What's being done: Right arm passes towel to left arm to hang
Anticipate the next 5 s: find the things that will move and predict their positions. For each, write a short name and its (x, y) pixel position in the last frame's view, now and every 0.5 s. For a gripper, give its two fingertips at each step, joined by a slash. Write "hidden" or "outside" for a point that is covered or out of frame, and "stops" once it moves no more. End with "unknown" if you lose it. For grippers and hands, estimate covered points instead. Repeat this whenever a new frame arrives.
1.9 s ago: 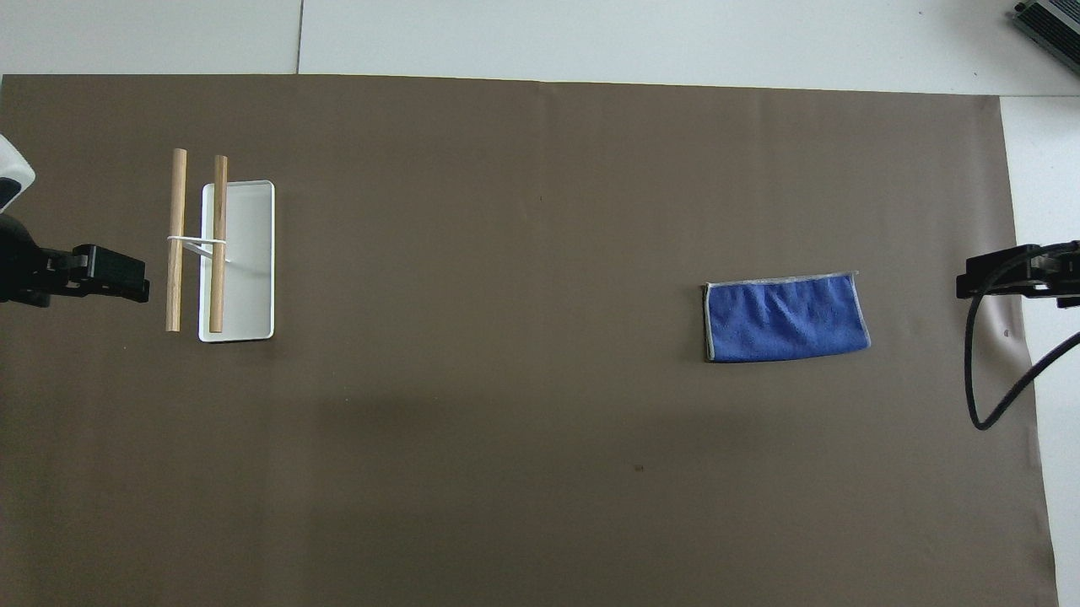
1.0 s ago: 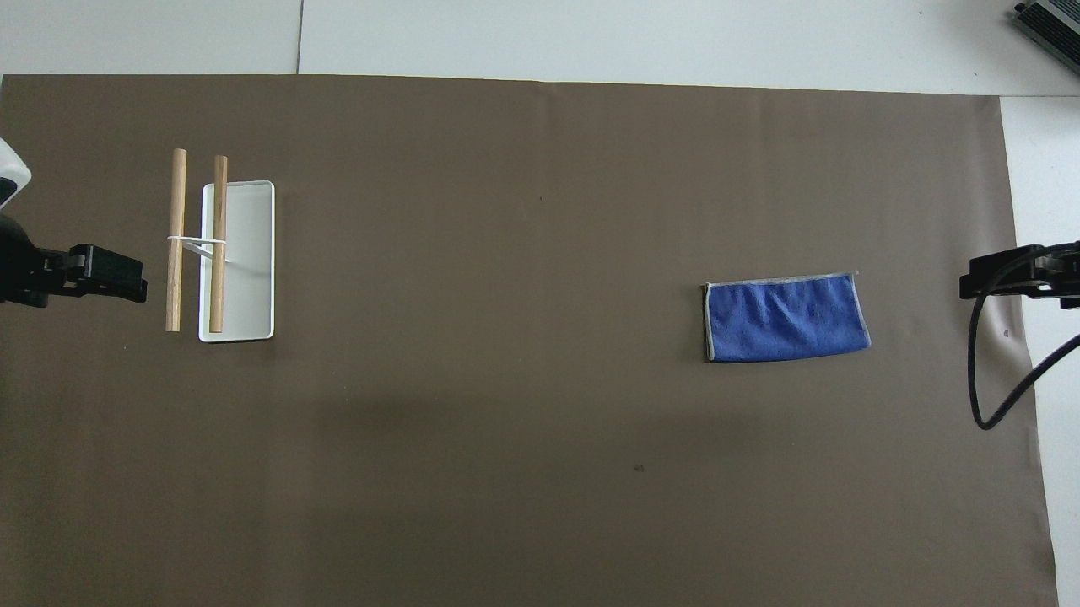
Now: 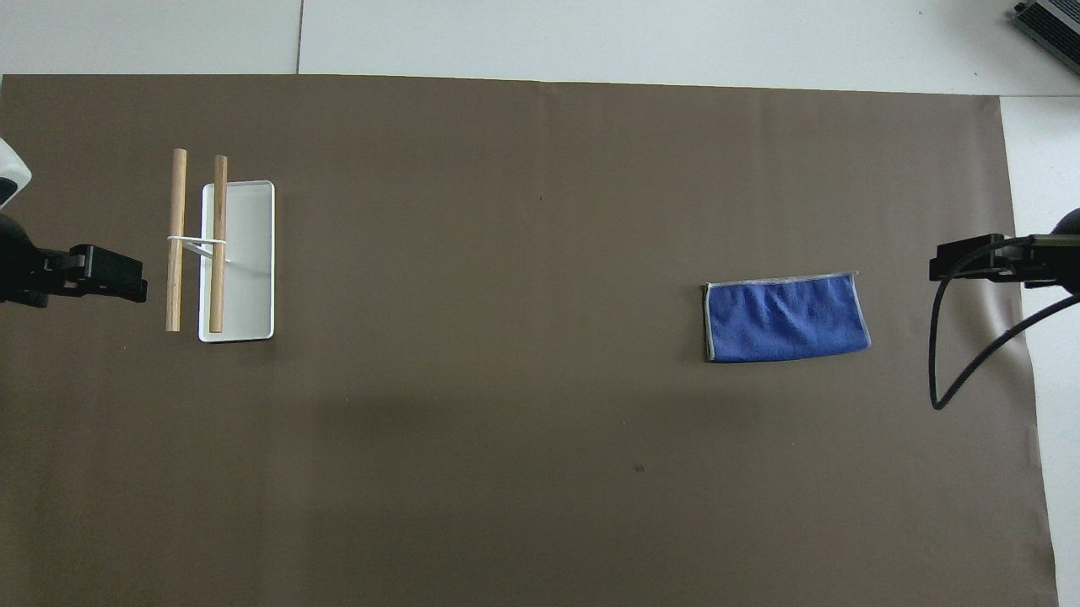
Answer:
blue towel: (786, 319) (786, 319) (786, 319) (786, 319) (787, 318) (788, 313) (775, 292) (748, 252) (650, 232) (532, 230) (462, 242)
robot's right gripper: (1025, 277)/(935, 270) (918, 259)/(843, 256) (844, 279)/(782, 282) (832, 302)/(776, 308) (824, 314)/(769, 320) (809, 312)/(780, 316) (797, 291)/(794, 292) (770, 249)/(767, 249) (658, 229)/(656, 228) (541, 224)/(540, 222) (480, 228)/(480, 225)

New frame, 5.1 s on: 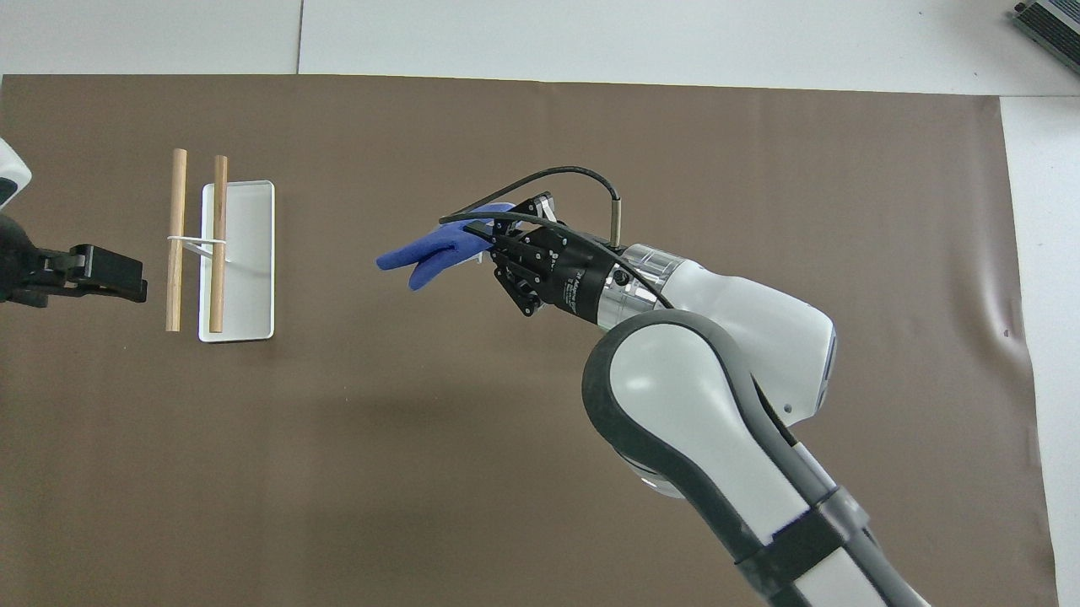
blue towel: (447, 244) (420, 239) stops
robot's left gripper: (138, 291)/(46, 296) (139, 290)/(47, 298) (192, 266)/(114, 302) (219, 226)/(183, 301) (249, 211)/(240, 295) (308, 223)/(310, 307) (336, 216)/(346, 297) (366, 205)/(382, 285) (374, 209)/(387, 268) (383, 228)/(387, 247) (385, 236)/(385, 238)
robot's right gripper: (466, 232)/(466, 229) (444, 225)/(444, 222) stops

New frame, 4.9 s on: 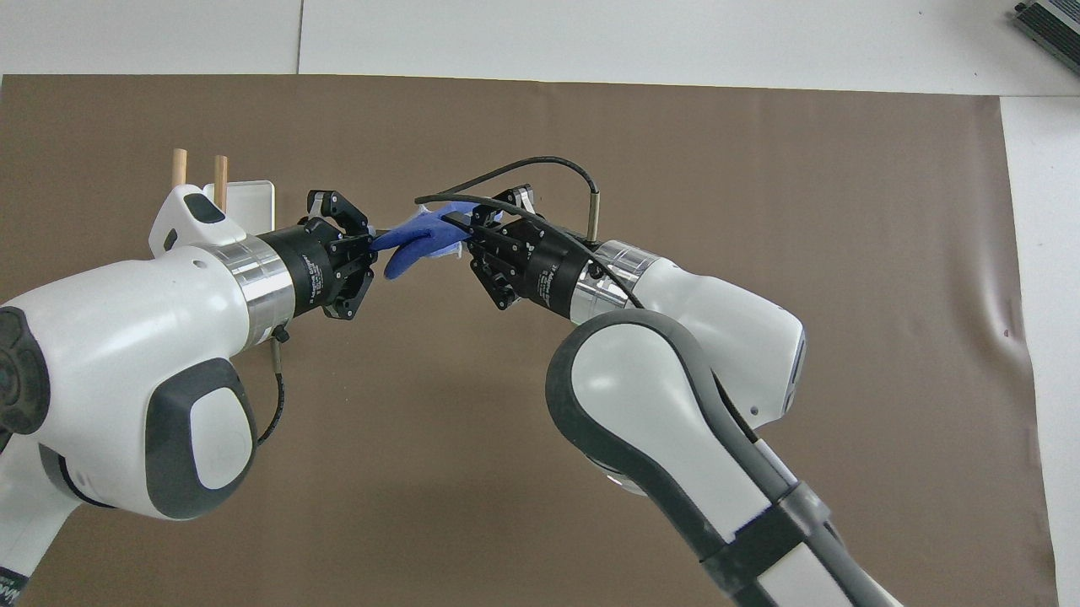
blue towel: (422, 238) (422, 245) (413, 248) (401, 256) (290, 239) (250, 239) (226, 231) (203, 231) (192, 231) stops
robot's left gripper: (385, 237)/(385, 238) (384, 230)/(384, 232) (390, 213)/(390, 215) (369, 207)/(368, 209) (245, 189)/(244, 191) (206, 205)/(206, 206) (147, 205)/(147, 207) (116, 207)/(116, 209) (96, 211)/(96, 213) (95, 233)/(95, 235) (111, 253)/(111, 254)
robot's right gripper: (446, 222)/(446, 219) (447, 231)/(447, 209) (509, 236)/(486, 178) (619, 185)/(571, 153) (724, 177)/(661, 171) (843, 181)/(770, 178) (964, 212)/(877, 207) (1078, 272)/(979, 256) (1064, 302)/(969, 284) (1059, 306)/(965, 291) (1055, 306)/(961, 291)

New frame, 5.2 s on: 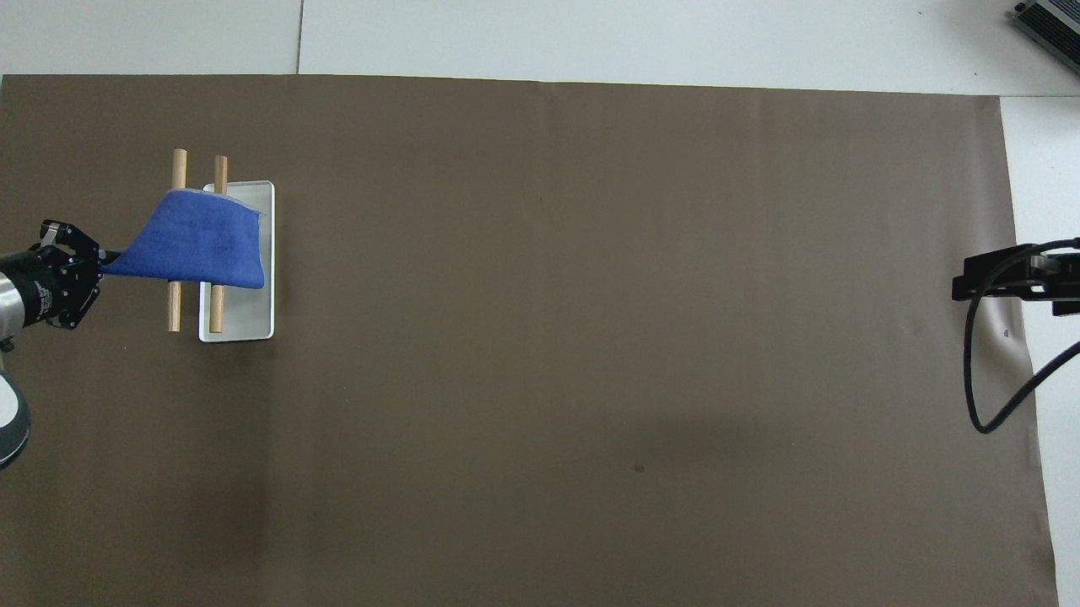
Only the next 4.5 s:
robot's left gripper: (115, 256)/(115, 258) (113, 236)/(113, 280) (115, 235)/(108, 277) (121, 247)/(95, 281) (103, 257)/(59, 280) (127, 277)/(73, 289) (107, 290)/(47, 300) (127, 261)/(37, 275) (130, 248)/(40, 263) (114, 256)/(18, 271)

